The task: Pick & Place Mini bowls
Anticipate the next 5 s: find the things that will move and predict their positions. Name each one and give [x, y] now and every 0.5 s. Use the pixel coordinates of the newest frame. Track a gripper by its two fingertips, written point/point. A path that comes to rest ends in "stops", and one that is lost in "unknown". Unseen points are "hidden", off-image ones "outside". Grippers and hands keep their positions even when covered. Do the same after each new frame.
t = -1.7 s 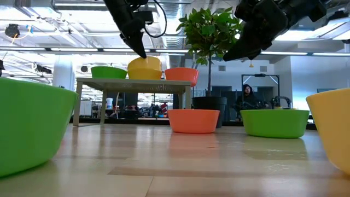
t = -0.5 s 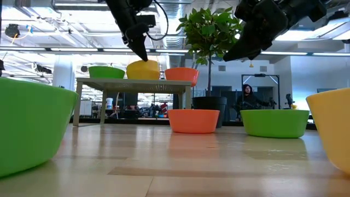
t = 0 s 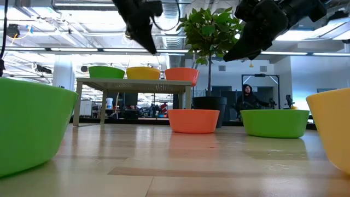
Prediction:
green mini bowl: [14, 127] [14, 127] [14, 127] [14, 127] [14, 127] [14, 127] [85, 36] [118, 13] [115, 43] [113, 59] [113, 69]
robot's left gripper: [154, 53]/[155, 52] [145, 10]/[143, 5] [86, 36]/[83, 30] [68, 62]/[61, 52] [51, 72]/[33, 55] [44, 119]/[28, 113] [102, 32]/[102, 31] [115, 4]/[115, 4] [100, 38]/[100, 38] [99, 58]/[100, 58] [100, 61]/[101, 61]

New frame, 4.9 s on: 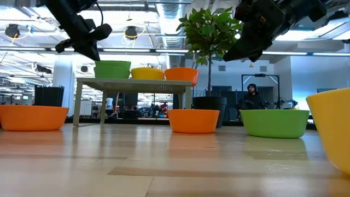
orange mini bowl: [194, 121] [194, 121] [194, 121] [194, 121] [194, 121] [194, 121] [194, 121] [194, 121] [194, 121] [203, 118] [196, 92]
robot's left gripper: [99, 61]/[99, 61] [100, 62]/[103, 61] [112, 23]/[114, 20] [128, 2]/outside [135, 17]/[133, 13] [134, 16]/[133, 13] [134, 17]/[133, 13] [134, 16]/[133, 12] [135, 16]/[133, 12] [135, 16]/[133, 12] [134, 6]/[132, 2]
robot's right gripper: [223, 59]/[223, 59] [223, 59]/[223, 59] [223, 59]/[223, 59] [223, 59]/[223, 59] [209, 45]/[209, 45] [174, 51]/[174, 51] [190, 79]/[188, 80] [194, 108]/[192, 106] [200, 114]/[199, 113] [204, 111]/[204, 110] [188, 47]/[188, 47]

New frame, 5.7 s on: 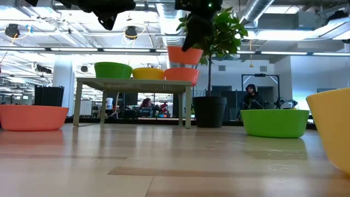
orange mini bowl: [185, 55] [184, 62] [183, 68] [182, 73] [182, 73] [182, 73] [182, 73] [182, 73] hidden [182, 73] [182, 73]
yellow mini bowl: [348, 129] [348, 129] [348, 129] [348, 129] [348, 129] [347, 129] [346, 127] [307, 112] [191, 84] [195, 96] [196, 98]
robot's left gripper: [134, 5]/[132, 1] [134, 5]/[132, 1] [134, 5]/[132, 1] [134, 6]/[132, 2] [134, 7]/[132, 4] [134, 6]/[132, 3] [135, 4]/[133, 1] outside outside [170, 52]/[165, 50] [172, 79]/[168, 80]
robot's right gripper: [182, 50]/[182, 50] [180, 64]/[180, 63] [176, 60]/[176, 59] [189, 33]/[188, 32] [277, 5]/[266, 14] outside/[344, 67] outside/[349, 117] [309, 108]/[308, 108] [197, 81]/[197, 81] [201, 92]/[201, 92] [201, 91]/[201, 91]

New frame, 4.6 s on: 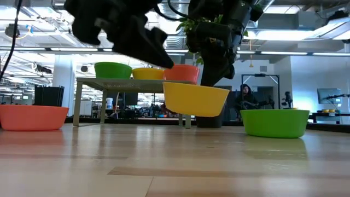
yellow mini bowl: [196, 99] [195, 97] [193, 93] [184, 91] [164, 89] [158, 78] [153, 68] [148, 60] [147, 67] [147, 72] [147, 72]
robot's left gripper: [171, 66]/[165, 65] [172, 79]/[167, 80] [170, 80]/[165, 82] [164, 82]/[164, 82] [143, 76]/[143, 76] outside [147, 30]/[147, 30] [151, 55]/[151, 55] [151, 60]/[151, 60] [147, 65]/[147, 65] [147, 62]/[148, 63]
robot's right gripper: [201, 91]/[201, 92] [200, 91]/[200, 91] [196, 86]/[196, 86] [192, 83]/[193, 85] [197, 79]/[197, 84] [230, 41]/[229, 42] [223, 47]/[223, 47] [222, 58]/[222, 58] stops

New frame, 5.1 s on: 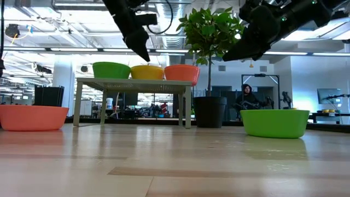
orange mini bowl: [32, 118] [32, 118] [32, 118] [32, 118] [50, 112] [78, 101] [108, 90] [137, 82] [158, 88] [177, 73] [188, 39]
robot's left gripper: [148, 59]/[148, 60] [148, 18]/[148, 16] [55, 60]/[53, 57] [21, 102]/[19, 102] [33, 108]/[32, 108] [100, 72]/[100, 72] [114, 74]/[114, 74] [123, 68]/[123, 68] [136, 59]/[133, 59] [140, 58]/[138, 57] [143, 37]/[143, 37]
robot's right gripper: [222, 59]/[222, 59] [222, 59]/[222, 59] [225, 61]/[225, 61] [214, 64]/[214, 64] [204, 56]/[203, 60] [167, 52]/[165, 55] [137, 70]/[136, 67] [141, 71]/[138, 67] [144, 75]/[143, 75] [180, 79]/[180, 79] [185, 34]/[185, 33]

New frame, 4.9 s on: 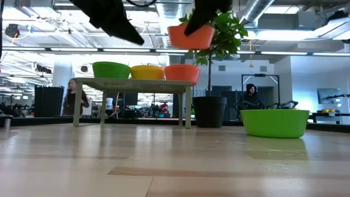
orange mini bowl: [191, 37] [182, 47] [184, 56] [184, 60] [183, 62] [182, 70] stops
green mini bowl: [275, 123] [275, 123] [275, 123] [275, 123] [275, 123] [275, 123] [275, 123] [275, 123] [263, 122] [259, 123] [256, 119]
robot's left gripper: [143, 42]/[143, 42] [144, 34]/[144, 34] [144, 34]/[144, 34] [144, 34]/[144, 34] [144, 34]/[144, 34] [144, 34]/[144, 34] [143, 33]/[143, 33] [144, 27]/[144, 26] [148, 25]/[148, 25] stops
robot's right gripper: [185, 36]/[185, 36] [174, 48]/[174, 48] [176, 54]/[176, 54] [177, 58]/[177, 58] [175, 57]/[176, 57] [172, 52]/[173, 53] [210, 29]/[208, 31] [285, 78]/[280, 81] [296, 116]/[292, 116] [269, 98]/[265, 98] [270, 118]/[267, 117]

